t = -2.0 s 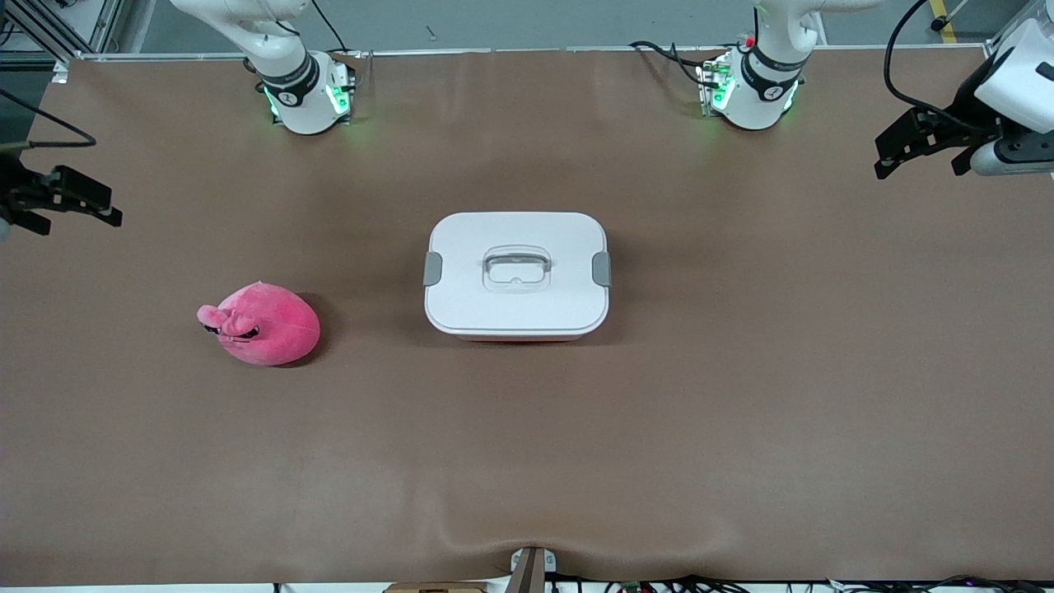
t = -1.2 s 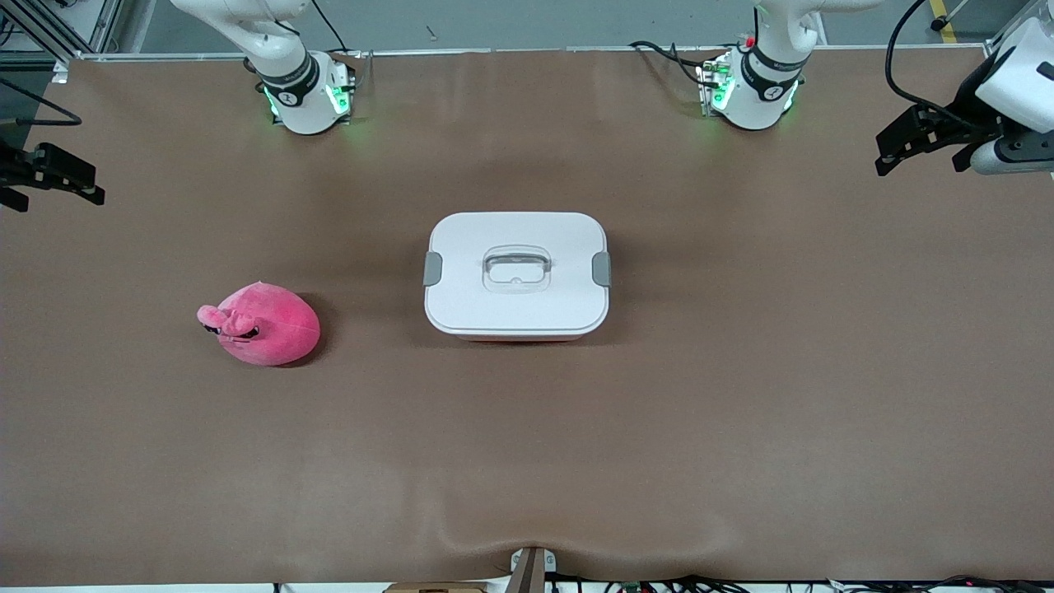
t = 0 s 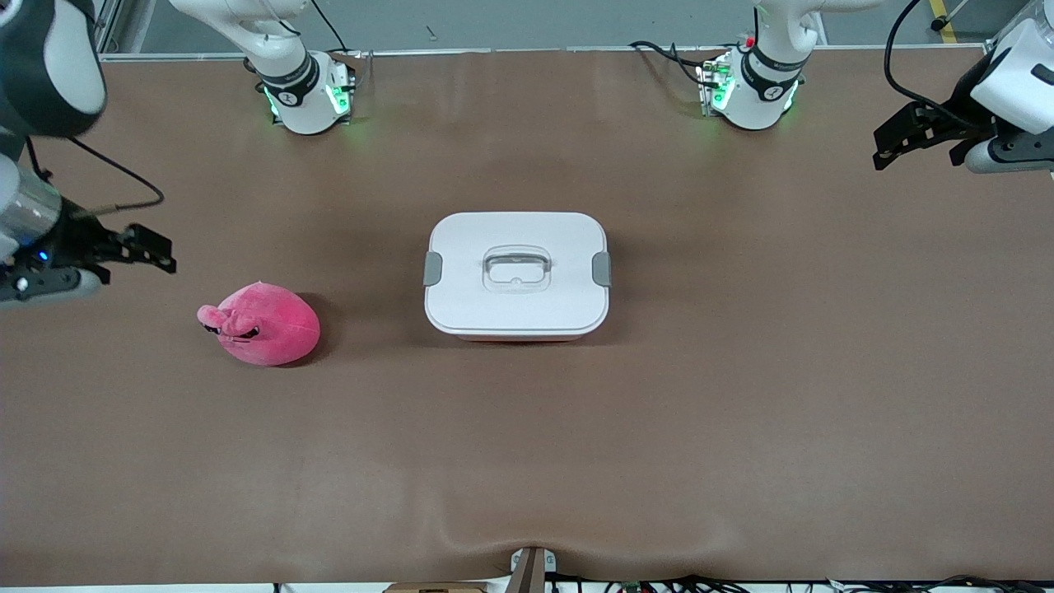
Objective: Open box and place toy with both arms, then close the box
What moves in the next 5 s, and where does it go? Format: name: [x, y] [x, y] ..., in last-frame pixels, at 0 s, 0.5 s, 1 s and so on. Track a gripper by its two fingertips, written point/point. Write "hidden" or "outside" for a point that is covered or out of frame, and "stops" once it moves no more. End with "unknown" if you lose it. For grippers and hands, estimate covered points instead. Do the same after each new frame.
robot's left gripper: [878, 166]/[949, 162] [842, 165]/[910, 155] [785, 171]/[850, 156] [725, 199]/[784, 178] [662, 201]/[715, 175] [602, 215]/[645, 181] [567, 232]/[596, 192] [545, 249]/[558, 207] [532, 257]/[538, 218] [522, 270]/[523, 233] [516, 270]/[518, 236]
robot's right gripper: [107, 275]/[169, 265] [170, 332]/[222, 322] [200, 327]/[243, 319] [211, 324]/[240, 321] [217, 324]/[242, 321] [222, 323]/[243, 321] [225, 323]/[241, 321] [230, 323]/[237, 323] [229, 325]/[230, 325] [213, 316]/[214, 315] [209, 304]/[210, 304]

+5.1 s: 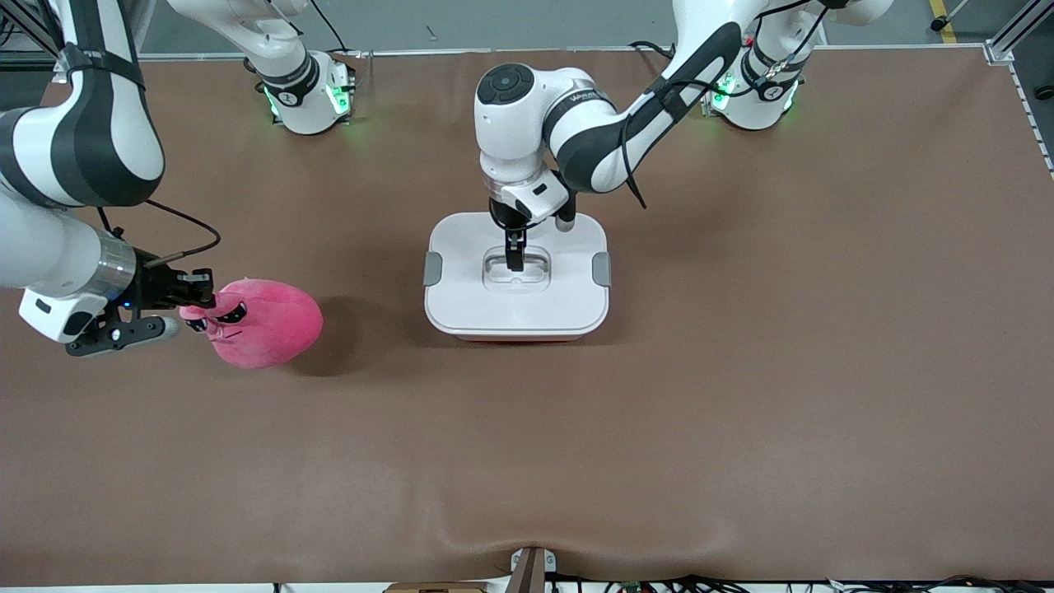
pink plush toy: [260, 323] [265, 323] [272, 319] [279, 312] [292, 300] [294, 295] [299, 297] [321, 301] [371, 285] [426, 266] [451, 264]
white box lid with grey handle: [517, 273] [517, 273] [517, 273] [517, 270] [516, 271] [524, 272] [566, 276] [624, 281] [655, 275] [681, 268] [690, 258]
robot's left gripper: [516, 270]/[518, 237] [514, 267]/[515, 240] [515, 261]/[515, 251] [514, 262]/[514, 259] [513, 263]/[513, 261] [521, 263]/[521, 261] [554, 268]/[554, 264] [623, 275]/[624, 271] [680, 284]/[681, 281] [700, 270]/[701, 266] [699, 257]/[701, 254]
robot's right gripper: [209, 302]/[211, 302] [222, 297]/[223, 297] [225, 295]/[226, 295] [232, 286]/[233, 285] [258, 269]/[259, 269] [261, 261]/[262, 260] [254, 253]/[254, 252] [292, 255]/[292, 253] [368, 235]/[368, 234] [425, 223]/[425, 222] [445, 227]/[445, 227]

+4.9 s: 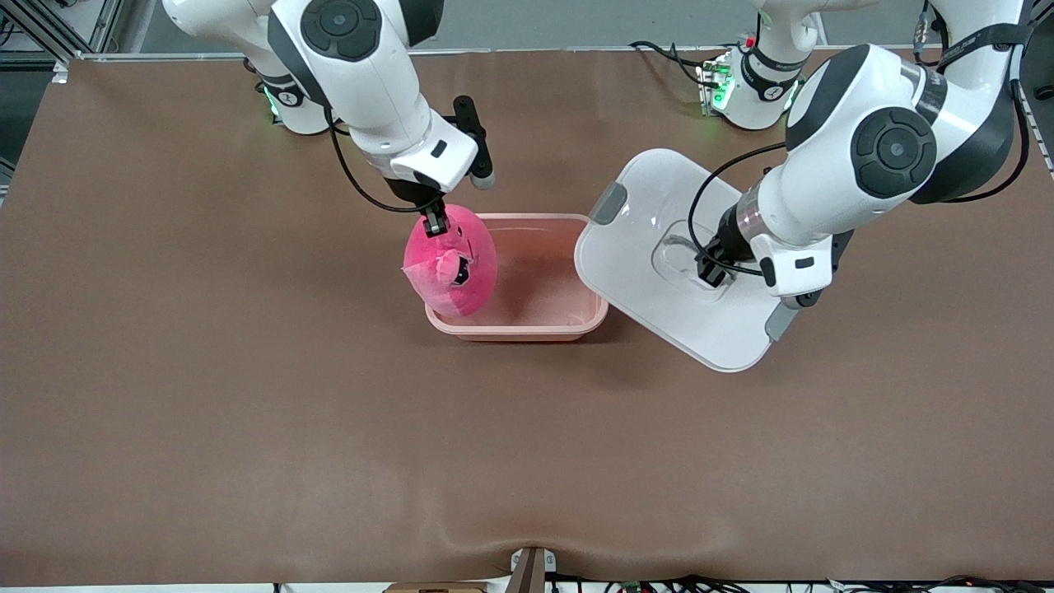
pink plush toy: [450, 262] [467, 271] [526, 278] [537, 282] [537, 282] [537, 282] hidden hidden hidden hidden hidden
white box lid with grey handle: [692, 260] [683, 248] [683, 244] [678, 237] [634, 241] [590, 254] [556, 266] [533, 269] [525, 269] stops
robot's left gripper: [700, 261]/[702, 258] [694, 252]/[696, 249] [694, 248]/[697, 245] [691, 241]/[694, 238] [642, 236]/[644, 233] [594, 252]/[595, 249] [557, 259]/[557, 256] [532, 260]/[531, 257] [522, 259]/[523, 256] [516, 260]/[516, 257] [514, 261]/[515, 259]
robot's right gripper: [443, 226]/[442, 225] [444, 236]/[444, 235] [446, 250]/[438, 222] [366, 282]/[365, 228] [237, 302]/[263, 245] [161, 268]/[206, 218] [29, 243]/[99, 215] [46, 229]/[110, 224] [37, 219]/[103, 218] [37, 209]/[102, 209] [32, 208]/[96, 210]

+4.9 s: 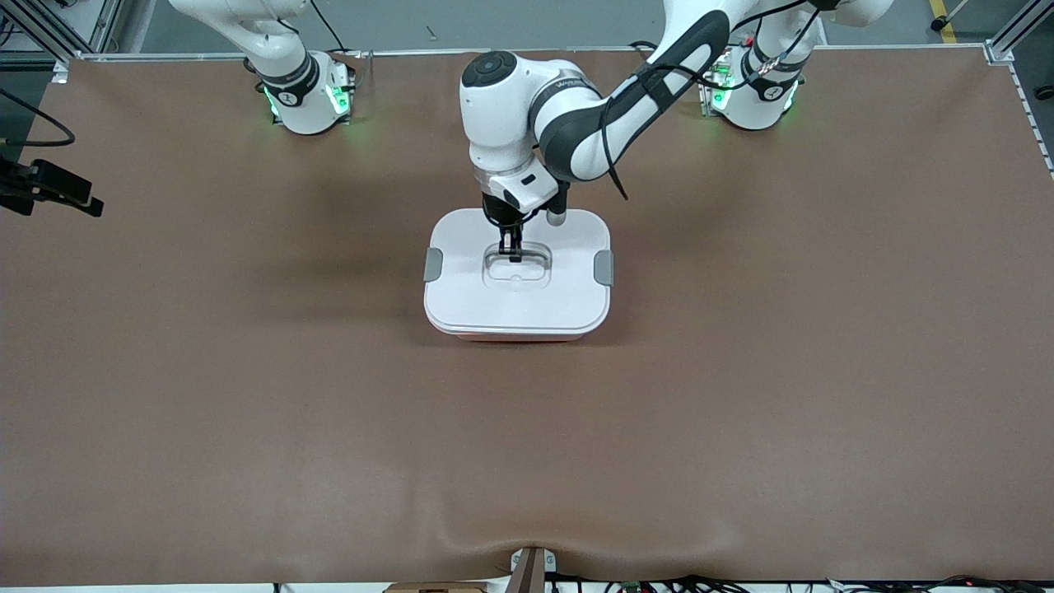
robot's left gripper: [514, 261]/[514, 258] [515, 263]/[515, 261] [515, 265]/[515, 262] [513, 264]/[514, 262] [513, 263]/[513, 261] [514, 262]/[514, 260] [515, 263]/[515, 260] [516, 271]/[519, 253] [509, 264]/[513, 226] [540, 268]/[539, 225] [595, 294]/[592, 246]

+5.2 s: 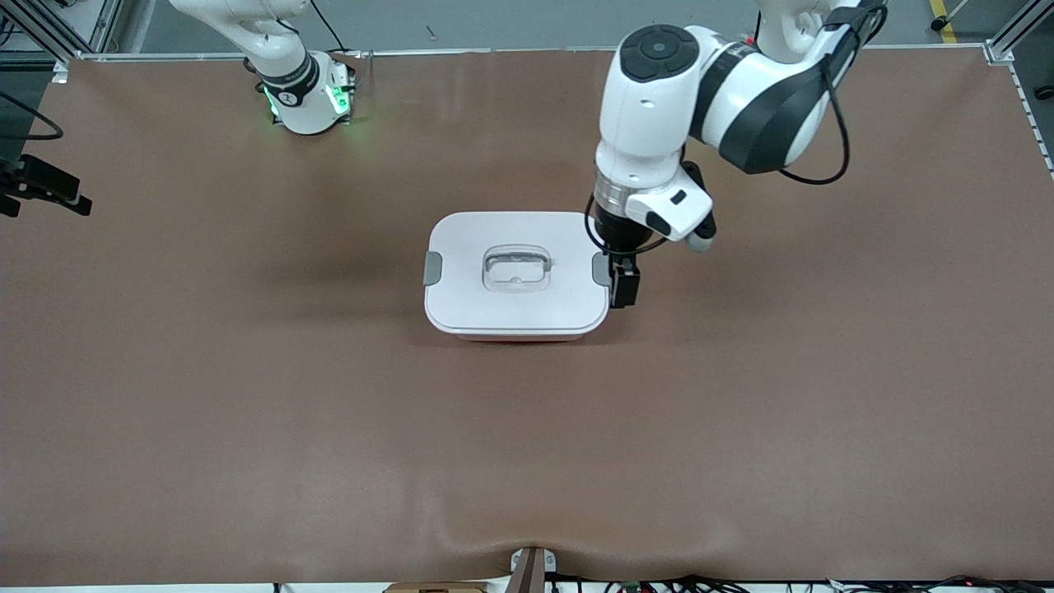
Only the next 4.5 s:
robot's left gripper: [614, 305]/[607, 257] [667, 328]/[668, 275] [732, 315]/[760, 268] [772, 304]/[817, 267] [804, 286]/[862, 261] [855, 241]/[925, 227] [874, 193]/[945, 187] [863, 157]/[935, 154] stops

